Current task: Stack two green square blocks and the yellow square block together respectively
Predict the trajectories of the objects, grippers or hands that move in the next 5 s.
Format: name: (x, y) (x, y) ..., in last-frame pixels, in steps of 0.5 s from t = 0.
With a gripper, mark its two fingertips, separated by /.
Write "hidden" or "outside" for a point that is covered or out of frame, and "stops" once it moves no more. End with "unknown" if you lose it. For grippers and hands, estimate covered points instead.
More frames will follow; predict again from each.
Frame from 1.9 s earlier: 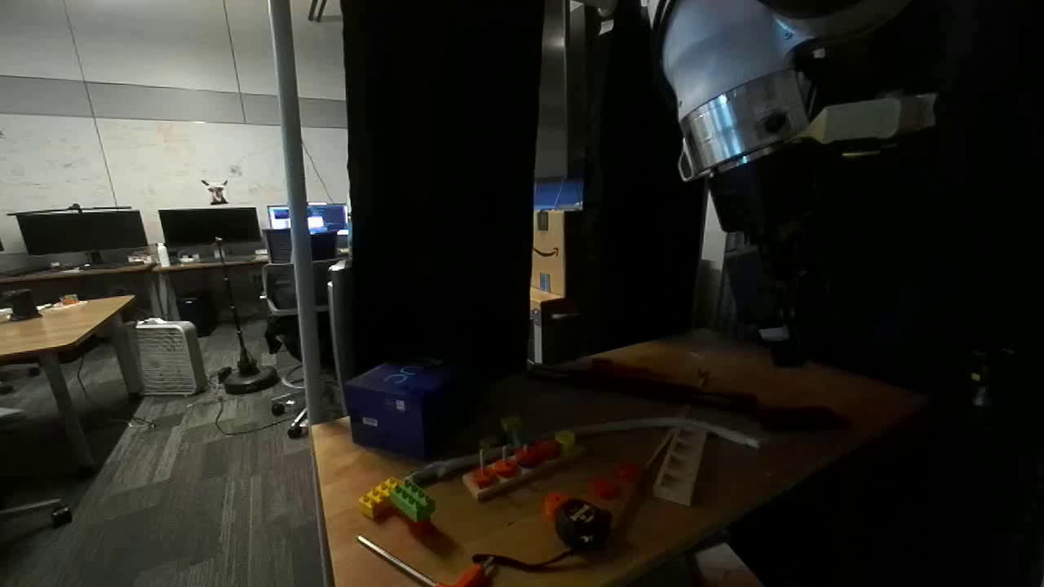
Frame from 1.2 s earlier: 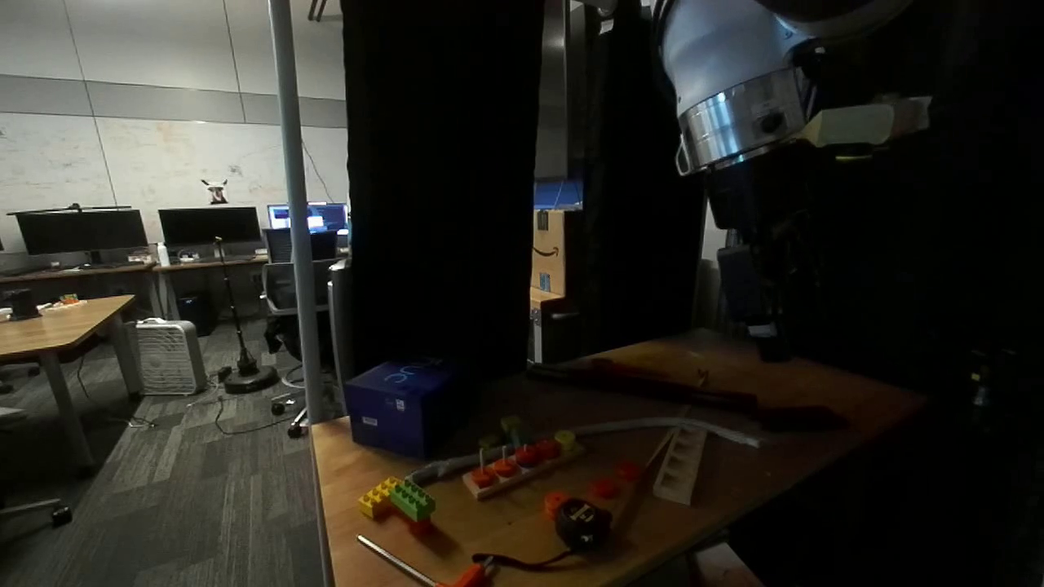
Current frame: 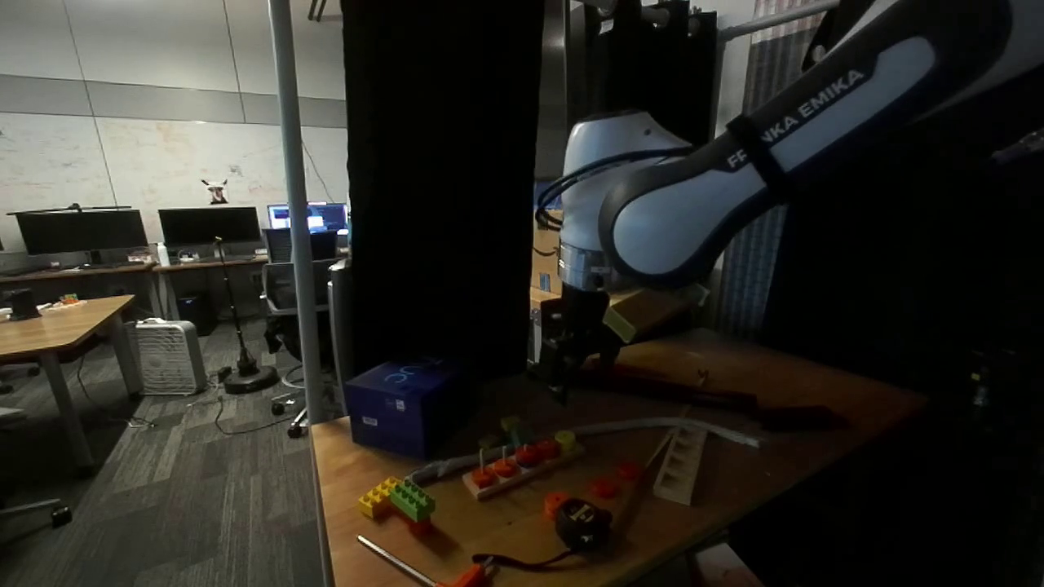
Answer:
teal green square block: (520, 439) (520, 439) (520, 439) (520, 439) (520, 439) (520, 439) (520, 439) (520, 439) (523, 433) (540, 407) (588, 392)
black robot gripper: (556, 396)/(563, 403) (531, 408)/(538, 417) (506, 421)/(512, 432) (496, 426)/(518, 440) (491, 430)/(526, 442) (491, 432)/(530, 444) (493, 435)/(534, 444) (503, 436)/(532, 443) (513, 431)/(532, 436) (530, 406)/(548, 409) (579, 394)/(598, 391)

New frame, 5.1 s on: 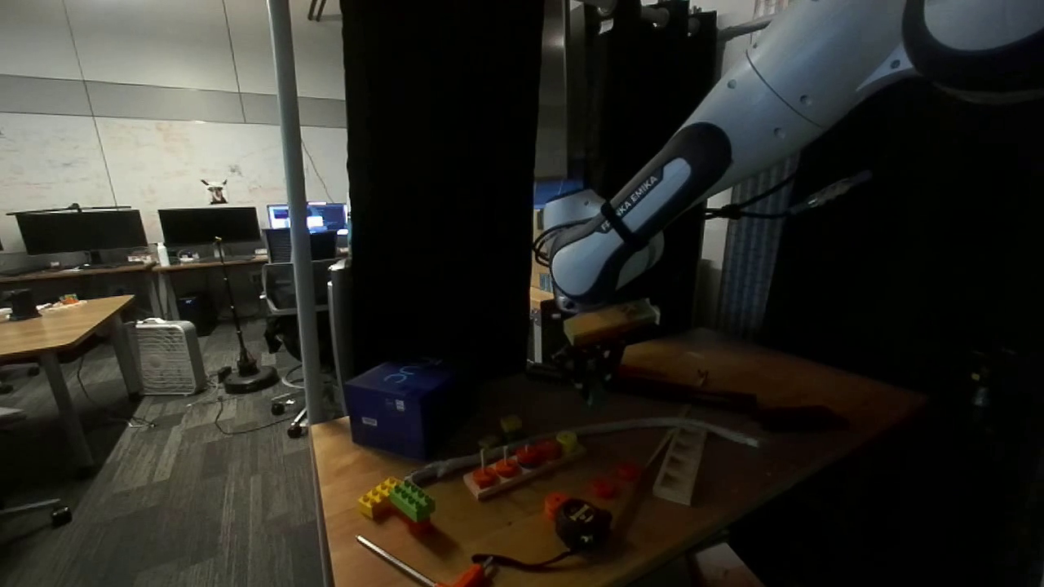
teal green square block: (595, 391) (617, 413) (625, 433) (628, 442) stops
black robot gripper: (586, 393)/(605, 390) (606, 413)/(627, 410) (613, 433)/(634, 429) (613, 442)/(641, 438) (601, 442)/(648, 435) (587, 436)/(642, 429) (548, 415)/(605, 409) (524, 420)/(580, 410) (510, 429)/(561, 417) (497, 437)/(543, 424) (488, 433)/(534, 420)

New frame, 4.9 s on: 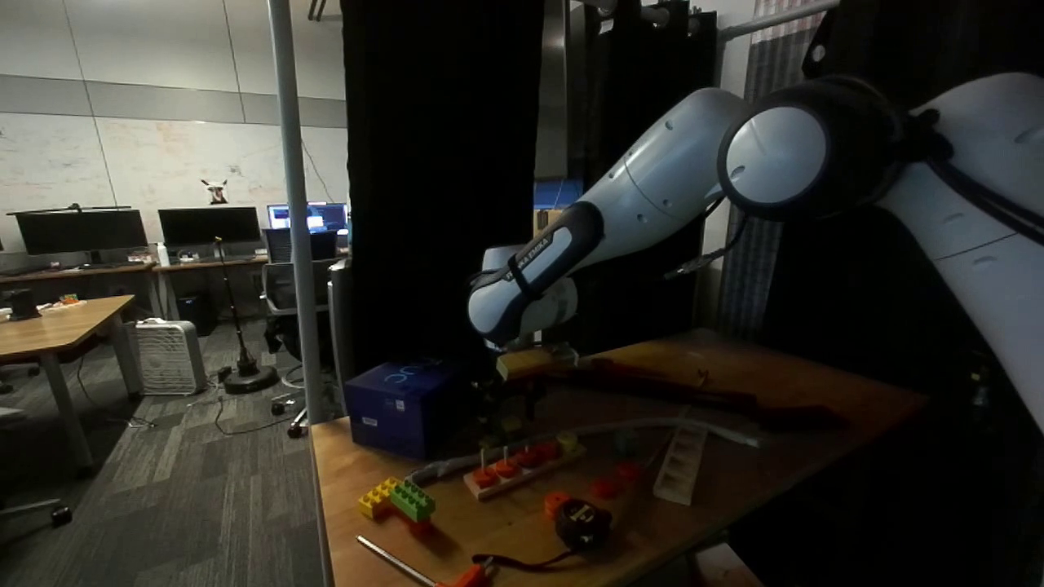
green square block: (512, 437) (512, 437) (515, 436) (519, 436) (520, 429) (526, 398) (557, 380) (595, 381) (626, 392) (637, 406) (638, 421)
yellow square block: (511, 424) (511, 424) (514, 423) (517, 423) (519, 416) (525, 385) (554, 366) (592, 367) (623, 379) (634, 393) (636, 408)
black robot gripper: (488, 434)/(533, 421) (492, 431)/(535, 419) (499, 431)/(533, 422) (506, 432)/(531, 426) (509, 426)/(530, 421) (515, 395)/(536, 390) (546, 377)/(568, 372) (583, 377)/(606, 372) (612, 389)/(636, 384) (623, 403)/(647, 398) (625, 418)/(649, 413)

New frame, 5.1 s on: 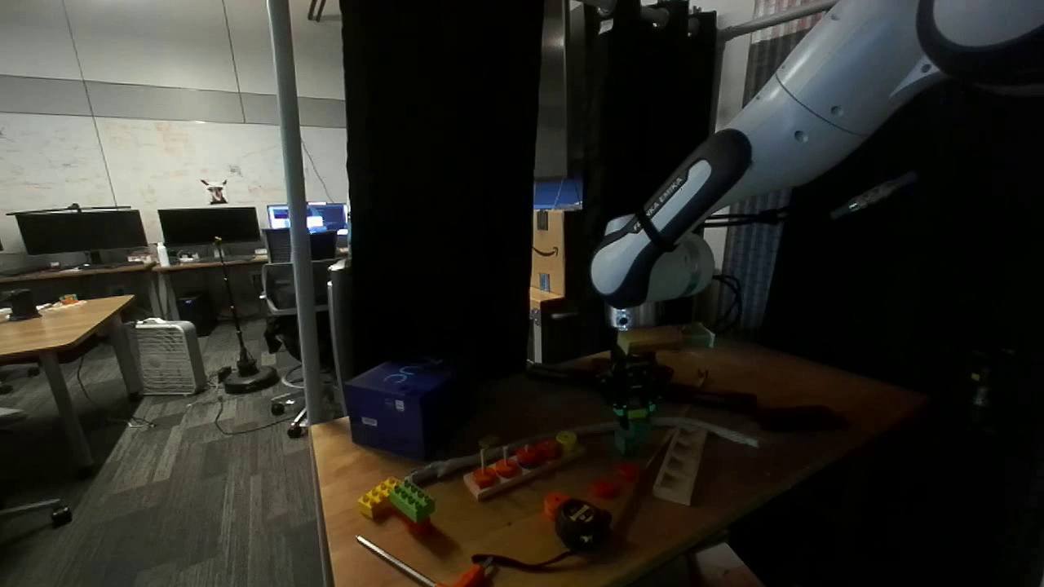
black robot gripper: (625, 422)/(649, 417) (619, 428)/(643, 424) (614, 424)/(638, 419) (613, 421)/(637, 417) (613, 421)/(638, 417) (609, 422)/(642, 417) (602, 421)/(649, 416) (598, 419)/(650, 414) (592, 390)/(648, 386) (608, 364)/(659, 362) (628, 355)/(679, 357)

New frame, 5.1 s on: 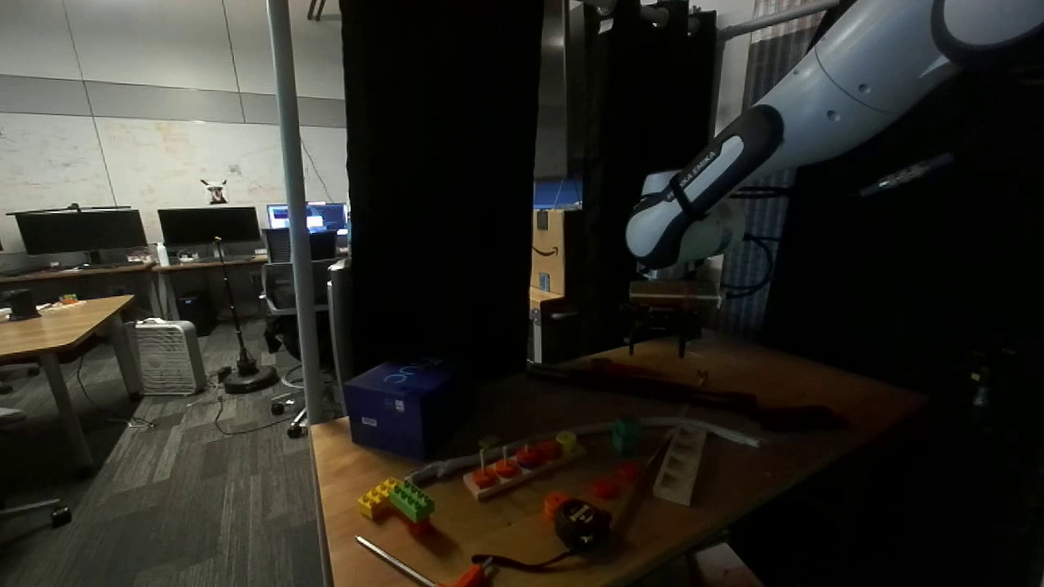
black robot gripper: (631, 355)/(682, 357) (626, 362)/(677, 370) (626, 360)/(679, 373) (629, 368)/(682, 385) (625, 390)/(680, 408) (618, 405)/(668, 424) (610, 411)/(661, 428) (602, 417)/(653, 432) (601, 417)/(651, 432) (609, 420)/(643, 430) (616, 423)/(637, 429)

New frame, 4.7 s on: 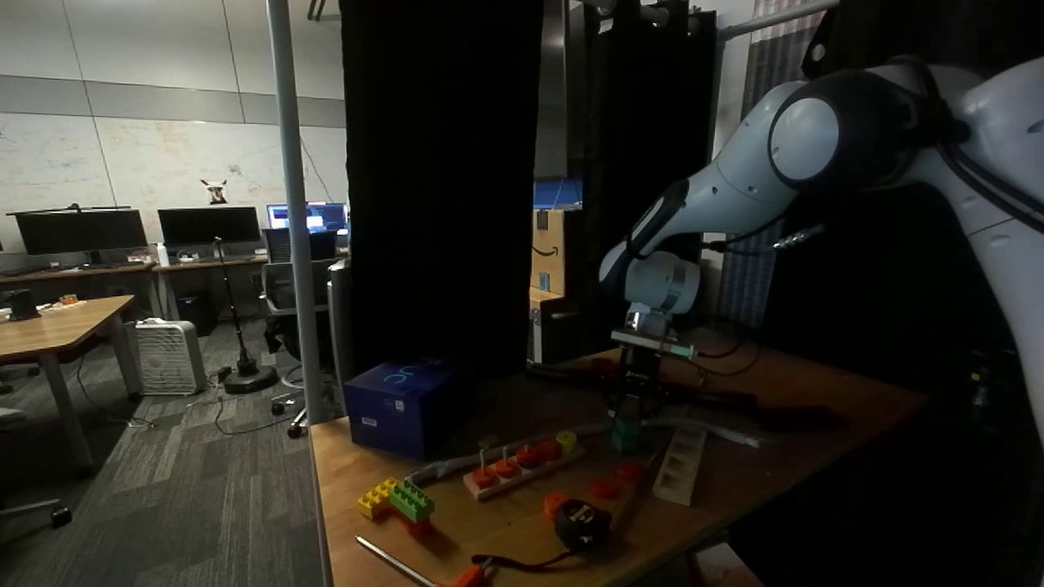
black robot gripper: (615, 422)/(636, 429) (616, 424)/(638, 429) (620, 422)/(641, 426) (620, 410)/(641, 414) (618, 404)/(639, 408) (616, 398)/(638, 402) (615, 394)/(637, 397) (618, 400)/(639, 403) (620, 406)/(642, 408) stops

